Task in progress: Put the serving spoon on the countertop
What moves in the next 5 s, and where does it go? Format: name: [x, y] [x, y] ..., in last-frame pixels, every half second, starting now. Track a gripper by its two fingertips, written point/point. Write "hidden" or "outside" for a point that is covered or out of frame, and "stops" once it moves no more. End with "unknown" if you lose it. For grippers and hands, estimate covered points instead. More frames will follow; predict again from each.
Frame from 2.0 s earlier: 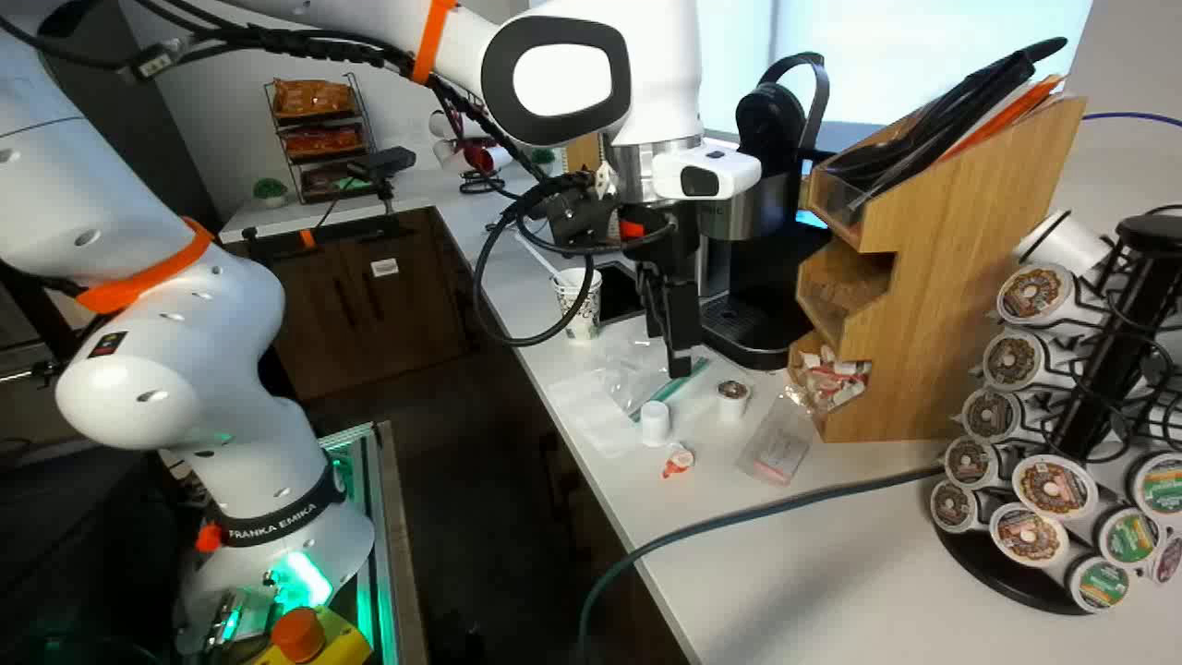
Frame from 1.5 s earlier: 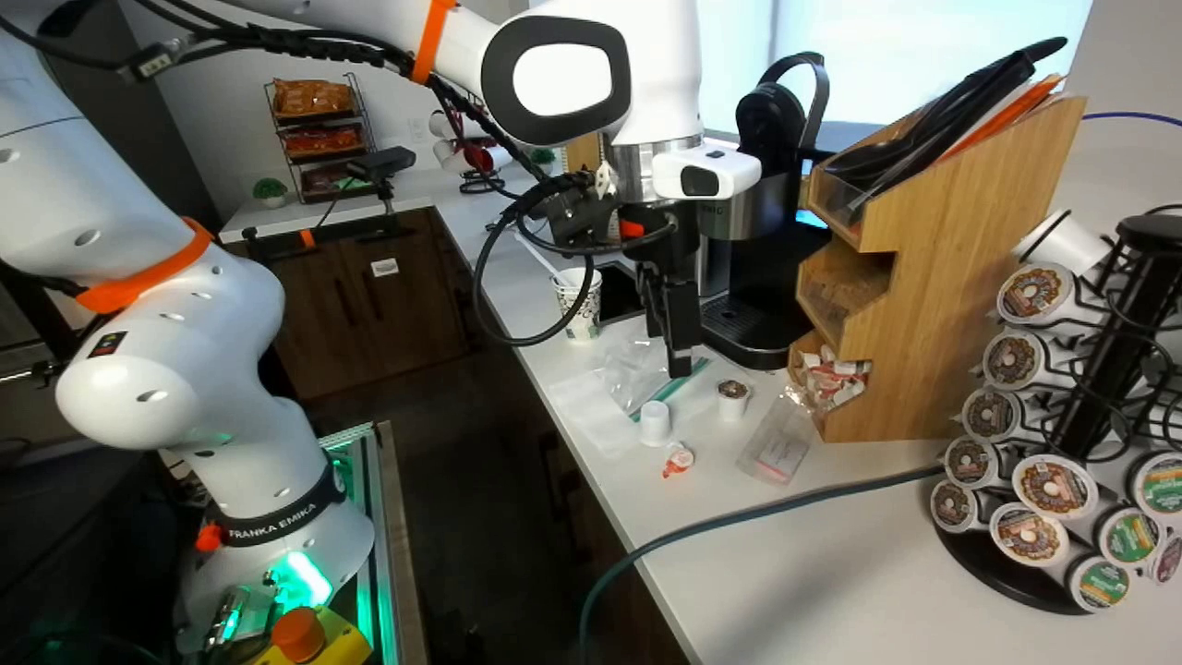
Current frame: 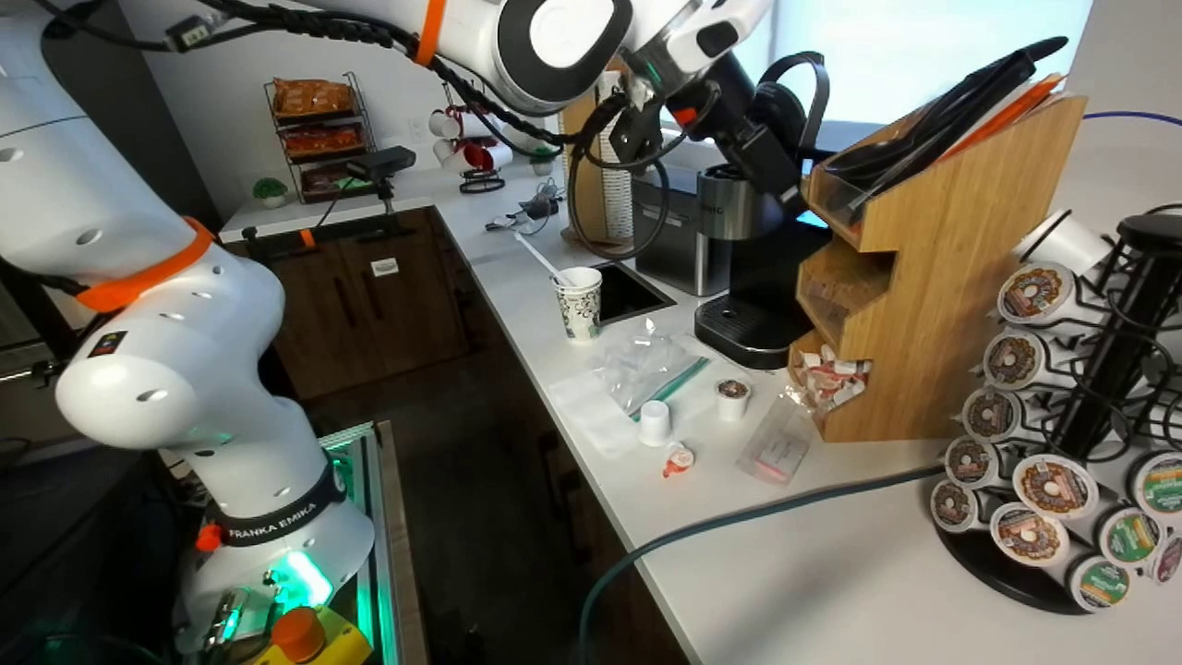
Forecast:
black serving spoon: [942, 105] [942, 105] [942, 105] [942, 105] [942, 105] [942, 105] [942, 105] [942, 105] [940, 104] [919, 103] [890, 102]
gripper: [800, 214]/[768, 193] [872, 82]/[842, 71] [876, 78]/[844, 69] [892, 59]/[840, 76] [957, 34]/[895, 57] [960, 70]/[900, 85] [952, 93]/[904, 102] [946, 112]/[905, 119] [929, 133]/[914, 135] [925, 116]/[915, 118] [893, 36]/[882, 42]

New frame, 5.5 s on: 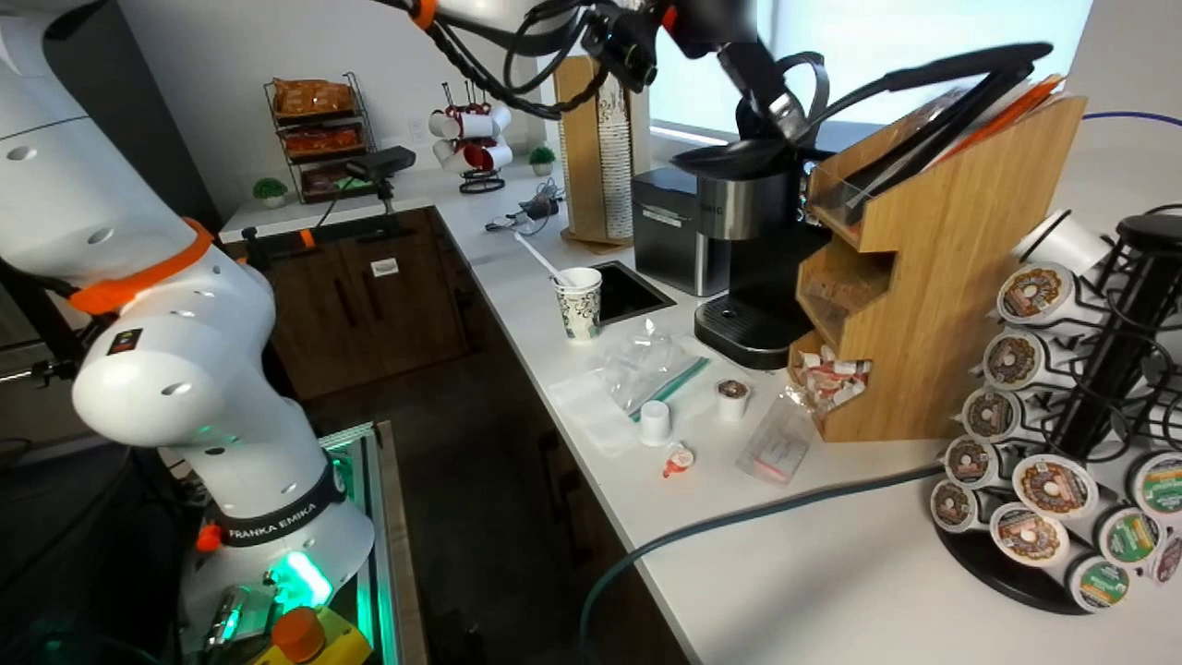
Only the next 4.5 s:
black serving spoon: [859, 102] [739, 314] [744, 377] [750, 374] [761, 398] [776, 437] [792, 447] [810, 433] [811, 441] [809, 478]
gripper: [802, 140]/[802, 144] [668, 332]/[677, 333] [686, 380]/[695, 377] [704, 372]/[710, 370] [698, 436]/[699, 431] [732, 469]/[731, 465] [764, 462]/[760, 460] [789, 445]/[784, 444] [798, 449]/[791, 449] [807, 425]/[786, 428]

